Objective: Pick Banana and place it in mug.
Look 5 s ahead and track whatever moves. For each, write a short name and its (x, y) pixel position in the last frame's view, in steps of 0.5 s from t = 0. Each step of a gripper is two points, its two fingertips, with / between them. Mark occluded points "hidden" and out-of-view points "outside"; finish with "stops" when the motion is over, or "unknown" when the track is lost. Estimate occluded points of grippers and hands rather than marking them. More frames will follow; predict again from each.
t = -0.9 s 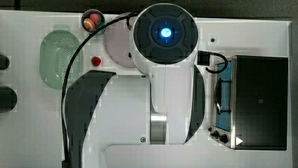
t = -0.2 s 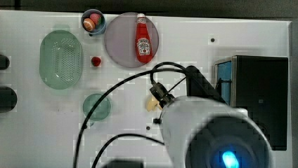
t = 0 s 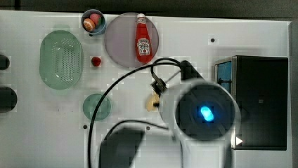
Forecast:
peeled yellow banana: (157, 103) (157, 103) hidden hidden hidden hidden (143, 86) (101, 106) (95, 106) hidden hidden
gripper: (182, 115)/(161, 91) (166, 111)/(151, 95) (164, 106)/(148, 96) (164, 106)/(153, 99) (159, 102)/(152, 98) (167, 101)/(158, 96) (153, 101)/(142, 94) (103, 118)/(94, 111) (87, 121)/(79, 114) (99, 121)/(89, 111) (102, 116)/(88, 101)

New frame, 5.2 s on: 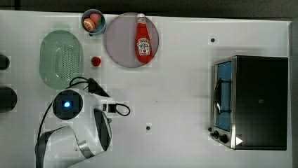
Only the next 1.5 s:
gripper: (106, 116)/(92, 100) (129, 110)/(113, 88) (177, 112)/(160, 81) (197, 125)/(179, 95)

